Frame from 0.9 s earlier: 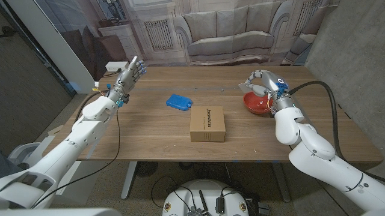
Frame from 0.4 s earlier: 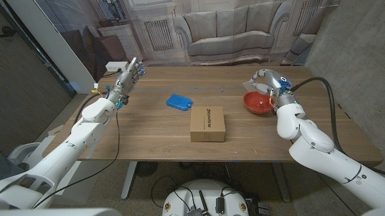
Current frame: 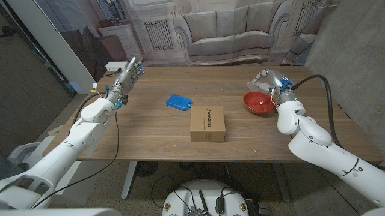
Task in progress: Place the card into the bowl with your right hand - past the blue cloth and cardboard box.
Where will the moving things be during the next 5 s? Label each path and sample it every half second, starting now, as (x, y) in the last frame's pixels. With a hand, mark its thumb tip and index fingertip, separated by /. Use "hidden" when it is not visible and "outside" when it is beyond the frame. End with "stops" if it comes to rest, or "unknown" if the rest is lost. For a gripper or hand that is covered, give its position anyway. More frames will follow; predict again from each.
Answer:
small white card: (253, 86) (255, 87) (256, 89) (256, 90) (257, 92) (258, 94) (258, 96) (258, 98) (258, 99) (256, 100) (256, 101)
right robot hand: (255, 83)/(254, 81) (257, 84)/(256, 82) (258, 86)/(257, 83) (258, 87)/(257, 85) (258, 89)/(258, 86) (259, 90)/(258, 88) (260, 93)/(259, 90) (260, 94)/(259, 92) stops

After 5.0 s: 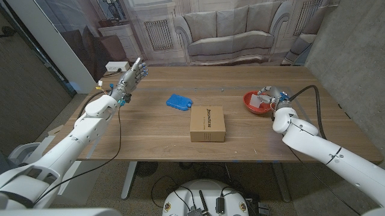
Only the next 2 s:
right robot hand: (259, 97)/(258, 94) (257, 97)/(259, 90) (257, 95)/(259, 89) (256, 91)/(258, 86) (256, 86)/(258, 82)

